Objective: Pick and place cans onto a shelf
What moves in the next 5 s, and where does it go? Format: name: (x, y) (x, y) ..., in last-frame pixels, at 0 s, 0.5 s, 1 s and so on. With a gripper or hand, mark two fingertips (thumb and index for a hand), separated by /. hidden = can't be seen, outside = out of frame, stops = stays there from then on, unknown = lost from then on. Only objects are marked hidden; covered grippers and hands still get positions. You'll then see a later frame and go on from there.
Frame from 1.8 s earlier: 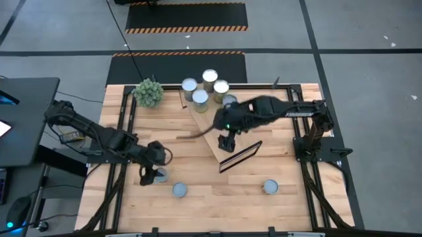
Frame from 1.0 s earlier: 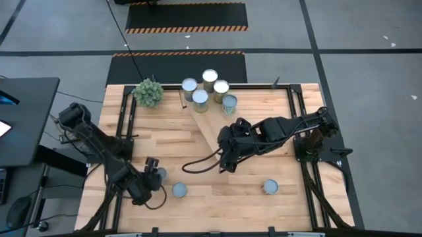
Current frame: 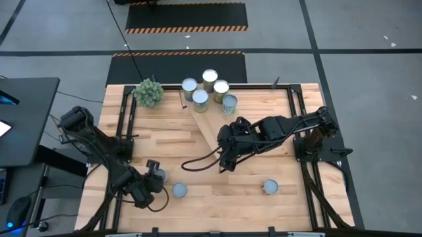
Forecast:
short can with green label: (159, 176) (172, 165) (185, 149) (198, 128) (207, 118) stops
robot's left gripper: (159, 183)/(159, 183) (169, 178)/(169, 178) (188, 154)/(188, 154) (202, 134)/(202, 134) (210, 127)/(210, 127) (210, 121)/(210, 122) (210, 120)/(210, 123) (212, 118)/(212, 122) (207, 129)/(207, 133) (189, 139)/(189, 141) (189, 152)/(189, 153)
robot's right gripper: (218, 152)/(225, 135) (219, 150)/(226, 134) (234, 144)/(242, 128) (238, 126)/(247, 110) (241, 115)/(250, 99) (241, 113)/(250, 97) (241, 114)/(250, 97) (241, 114)/(250, 97) (242, 118)/(250, 101) (243, 134)/(250, 117) (242, 150)/(249, 134)

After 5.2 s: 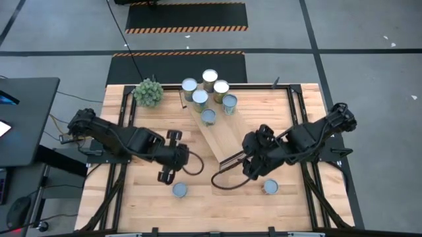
robot's left gripper: (182, 158)/(182, 159) (179, 162)/(179, 162) (187, 178)/(187, 178) (178, 173)/(178, 173) (176, 172)/(176, 172) (169, 164)/(169, 164) (167, 161)/(167, 163) (165, 162)/(165, 166) stops
robot's right gripper: (238, 160)/(245, 143) (241, 169)/(248, 153) (244, 173)/(251, 158) (246, 176)/(253, 160) (249, 176)/(255, 159) (253, 181)/(258, 165) (258, 184)/(262, 168) (265, 191)/(267, 173) (268, 197)/(262, 179) stops

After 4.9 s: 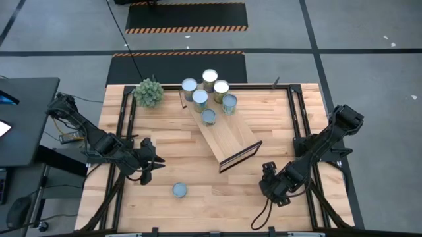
short can with orange label: hidden hidden hidden (239, 151) hidden hidden (238, 118) stops
robot's right gripper: (271, 195)/(265, 179) (266, 196)/(263, 183) (248, 196)/(246, 181) (238, 156)/(238, 141) (238, 124)/(241, 111) (233, 124)/(238, 113) (232, 123)/(238, 113) (231, 124)/(238, 112) (231, 123)/(238, 111) (230, 122)/(237, 109) (230, 119)/(239, 104)

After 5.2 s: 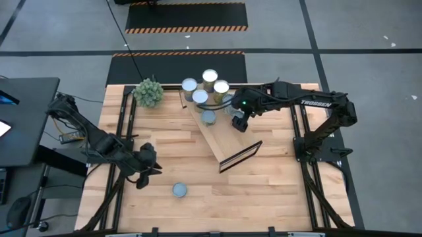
flat silver can: (179, 190) (179, 190) (179, 190) (179, 190) (179, 190) (181, 190) (183, 189) (185, 186) (190, 171) (199, 152) (209, 136)
robot's left gripper: (162, 169)/(162, 173) (162, 183)/(161, 191) (159, 186)/(156, 202) (164, 184)/(163, 200) (173, 185)/(173, 200) (180, 185)/(181, 201) (183, 187)/(183, 200) (186, 180)/(187, 193) (191, 166)/(193, 178) (197, 148)/(201, 160) (209, 130)/(215, 141)
robot's right gripper: (232, 120)/(241, 105) (235, 127)/(244, 111) (239, 144)/(247, 127) (242, 153)/(251, 135) (245, 155)/(253, 137) (245, 155)/(253, 137) (245, 155)/(254, 137) (245, 154)/(254, 137) (245, 150)/(255, 132) (246, 148)/(256, 130) (246, 145)/(256, 127)

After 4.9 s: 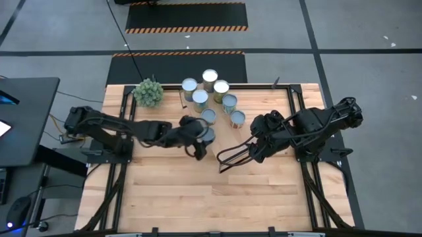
flat silver can: (207, 136) (217, 138) (218, 140) (216, 139) (218, 141) (217, 141) (216, 142) (214, 134) stops
robot's left gripper: (206, 130)/(212, 142) (215, 133)/(221, 144) (214, 133)/(220, 146) (213, 131)/(221, 145) (214, 132)/(221, 147) (215, 131)/(221, 146) (217, 133)/(220, 150) (218, 125)/(219, 140) (219, 124)/(222, 139) (198, 123)/(201, 134) (178, 126)/(181, 132)
robot's right gripper: (246, 145)/(256, 128) (244, 144)/(254, 127) (243, 146)/(253, 129) (242, 146)/(252, 129) (242, 146)/(252, 129) (242, 146)/(252, 129) (242, 146)/(251, 129) (241, 146)/(251, 129) (241, 146)/(251, 129) (250, 136)/(261, 122) (259, 125)/(267, 114)

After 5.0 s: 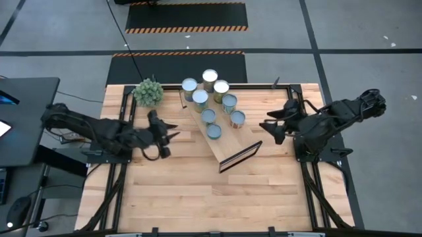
human hand: outside outside outside outside outside outside outside outside outside (3, 214)/(18, 205) (1, 216)/(15, 196)
robot's left gripper: (178, 126)/(181, 132) (165, 114)/(165, 115) (155, 109)/(155, 109) (148, 106)/(148, 106) (151, 106)/(151, 106) (155, 109)/(155, 109) stops
robot's right gripper: (259, 125)/(267, 114) (266, 114)/(273, 106) (268, 110)/(272, 105) (275, 107)/(276, 104) (275, 108)/(275, 106) (273, 111)/(272, 110) (272, 111)/(273, 109) (271, 112)/(277, 106) stops

